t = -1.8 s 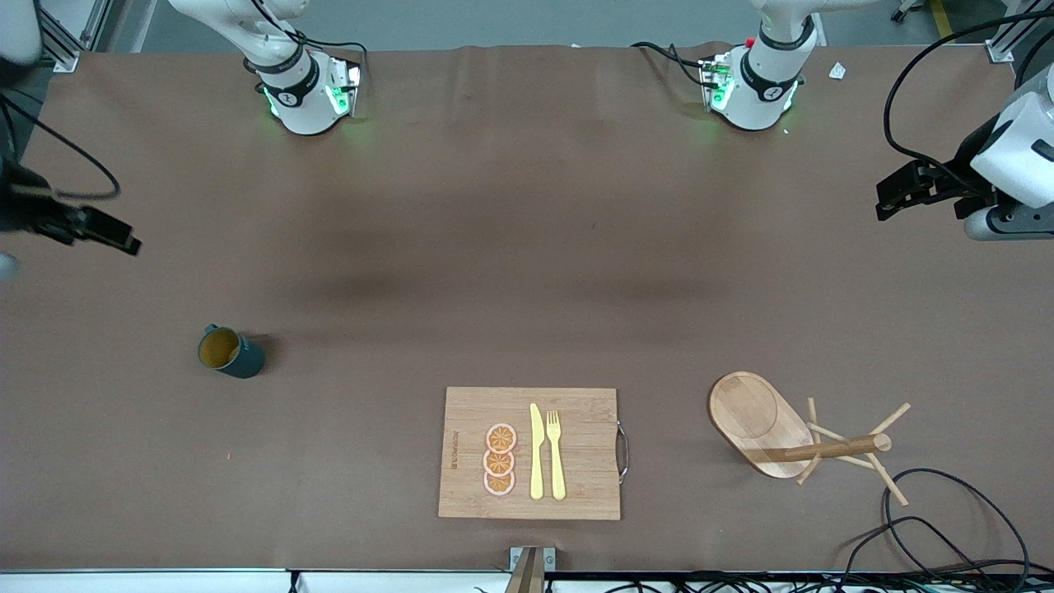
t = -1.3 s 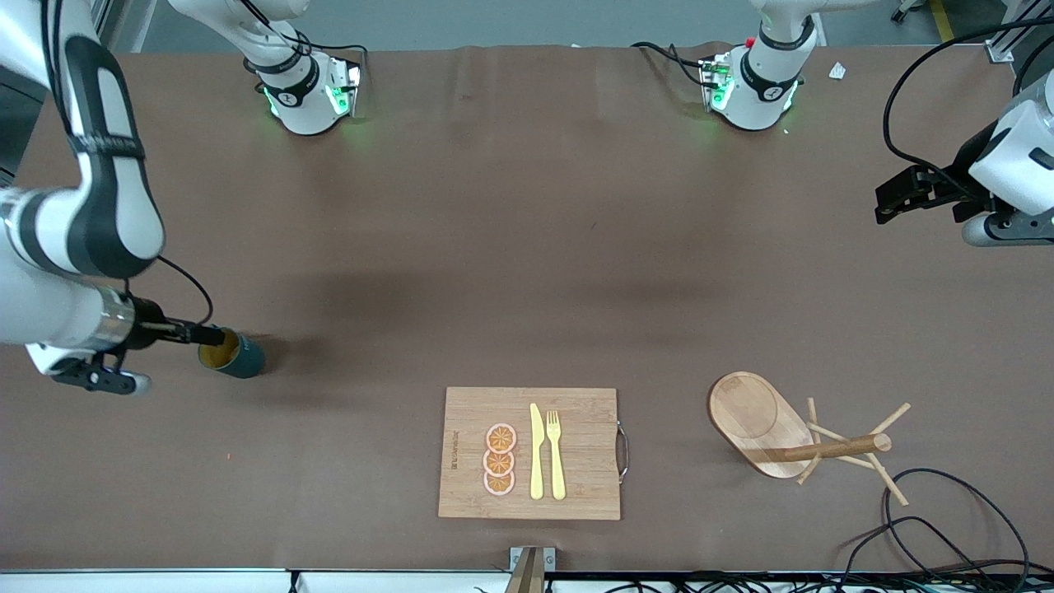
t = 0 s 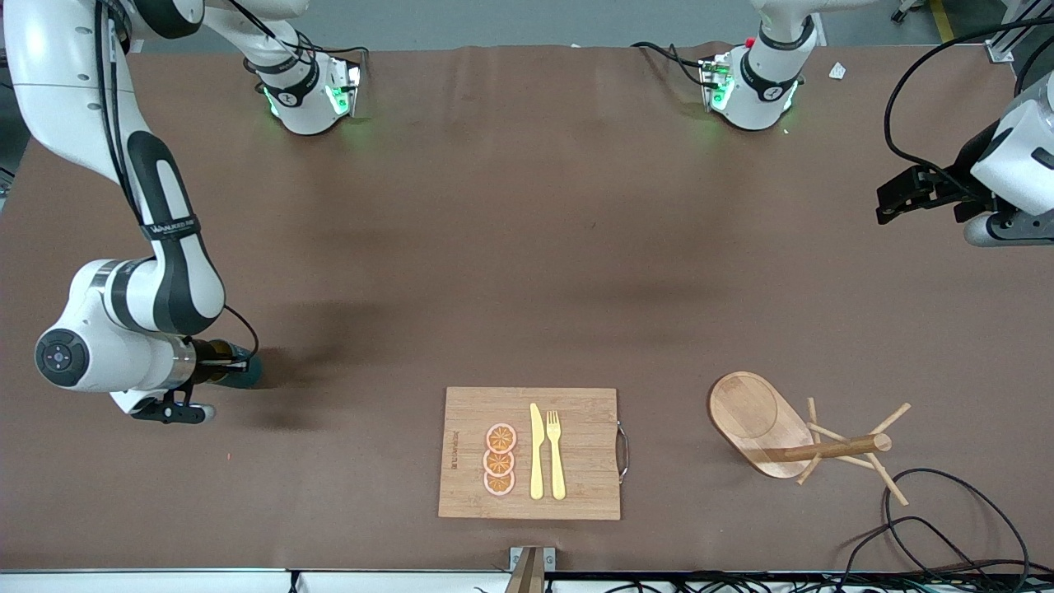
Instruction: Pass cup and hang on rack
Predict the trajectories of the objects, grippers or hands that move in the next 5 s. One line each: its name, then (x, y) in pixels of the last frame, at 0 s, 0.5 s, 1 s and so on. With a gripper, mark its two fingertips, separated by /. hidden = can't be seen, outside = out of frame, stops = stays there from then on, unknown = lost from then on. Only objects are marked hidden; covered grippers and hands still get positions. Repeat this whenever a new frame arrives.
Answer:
dark teal cup: (231, 364) (342, 357) (482, 336) (524, 323) stops
robot's left gripper: (881, 218)/(953, 217) (881, 219)/(953, 217) (882, 219)/(953, 217) (881, 219)/(953, 217) (871, 223)/(942, 222) (809, 220)/(877, 212) (702, 236)/(763, 219) (598, 252)/(649, 224) (531, 279)/(574, 248) (500, 292)/(538, 263) (479, 305)/(518, 284)
robot's right gripper: (240, 362)/(242, 362) (347, 351)/(349, 351) (498, 318)/(500, 318) (542, 315)/(544, 315) (527, 319)/(555, 320) (445, 343)/(495, 354) (214, 344)/(270, 360) (58, 326)/(121, 334) (14, 290)/(81, 298) (36, 245)/(101, 251) (25, 234)/(93, 239)

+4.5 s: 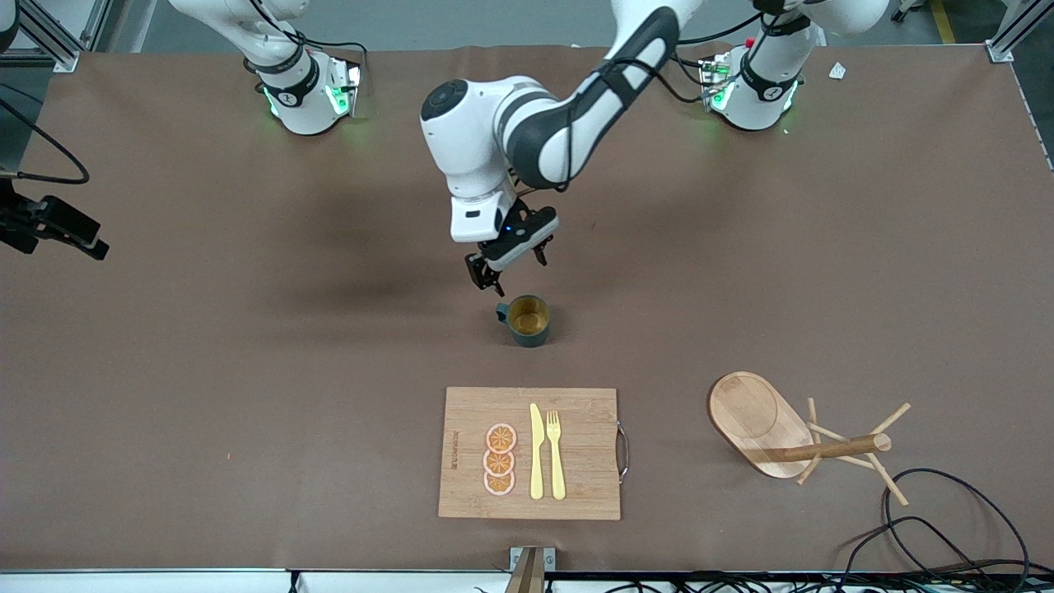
robot's left gripper: (501, 292)/(539, 263) (480, 304)/(519, 283) (483, 313)/(520, 291) (487, 322)/(523, 299) (486, 322)/(521, 298) (492, 321)/(525, 296) (497, 321)/(527, 296) (500, 318)/(527, 296) (503, 317)/(527, 298) (506, 316)/(527, 299) (511, 313)/(523, 304)

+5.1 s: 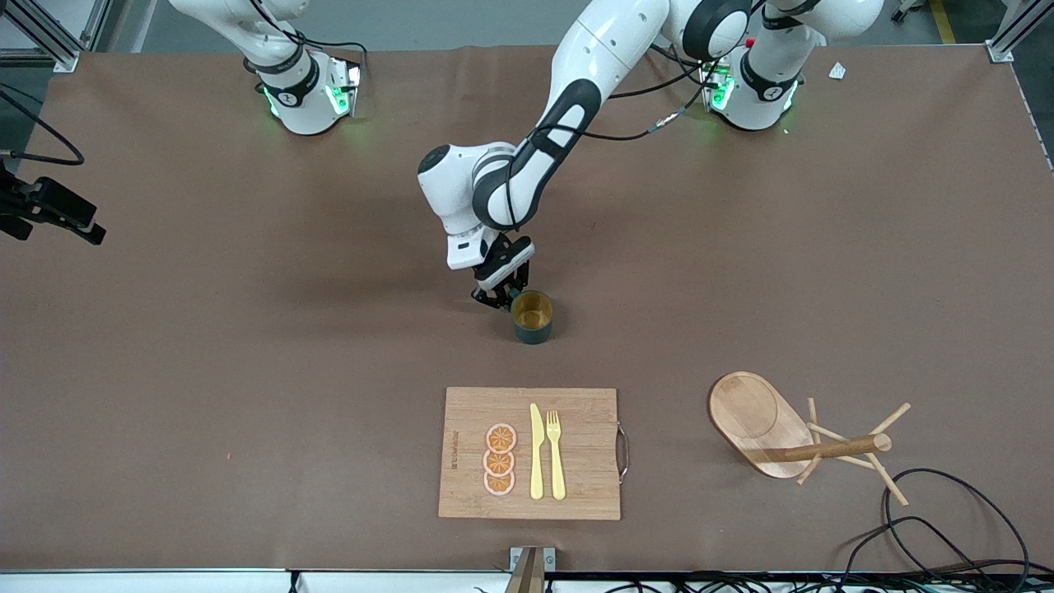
dark teal cup: (530, 316) (548, 330) (567, 343) (617, 362) (694, 386) (739, 400) (754, 405) (771, 410) (780, 414) stops
robot's left gripper: (513, 312)/(521, 305) (507, 313)/(514, 307) (516, 330)/(524, 323) (560, 351)/(566, 340) (654, 370)/(657, 357) (732, 367)/(733, 356) (742, 383)/(743, 372) (758, 390)/(757, 378) (770, 395)/(769, 383) (771, 396)/(770, 384) (779, 397)/(778, 385)

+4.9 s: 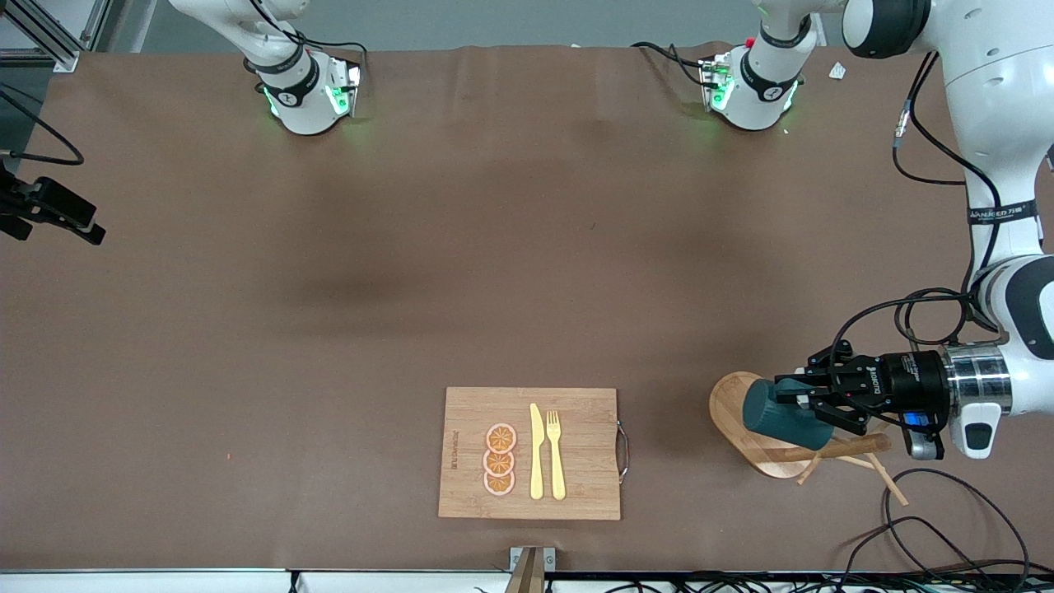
dark teal cup: (787, 413) (789, 415) (792, 417) (798, 419) (806, 422) (817, 426) (815, 428) stops
robot's left gripper: (777, 397)/(776, 385) (779, 399)/(778, 386) (783, 402)/(781, 389) (793, 405)/(791, 393) (796, 408)/(794, 396) (807, 411)/(805, 399) (806, 414)/(803, 402) (808, 418)/(805, 405) (814, 425)/(807, 398) (833, 439)/(817, 385) (816, 388)/(821, 343)

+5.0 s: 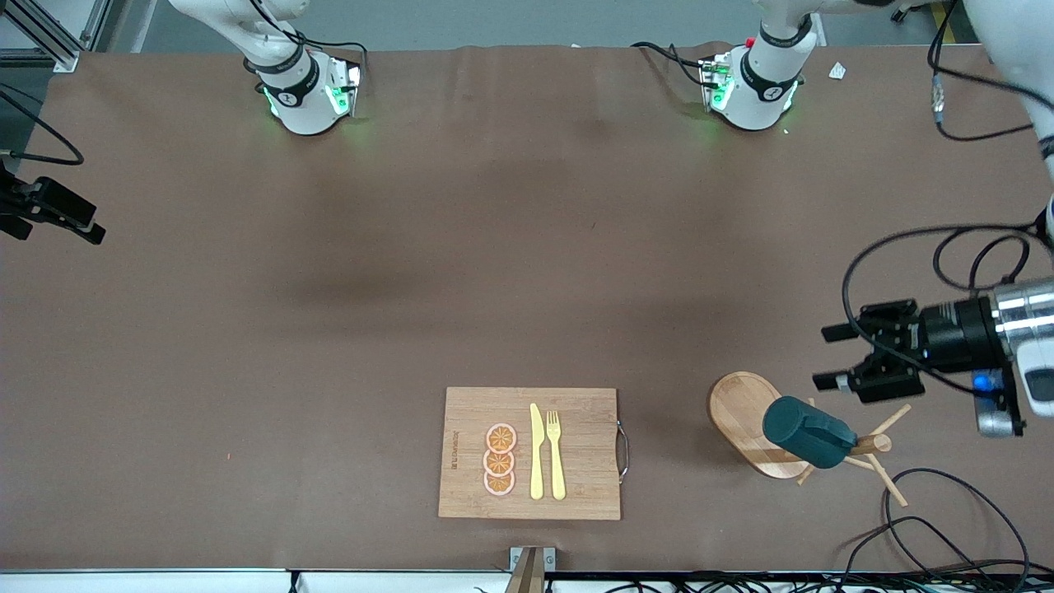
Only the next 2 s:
robot's left gripper: (816, 381)/(823, 337) (842, 290)/(883, 256) (838, 269)/(894, 246) (894, 232)/(953, 219) (884, 188)/(947, 181)

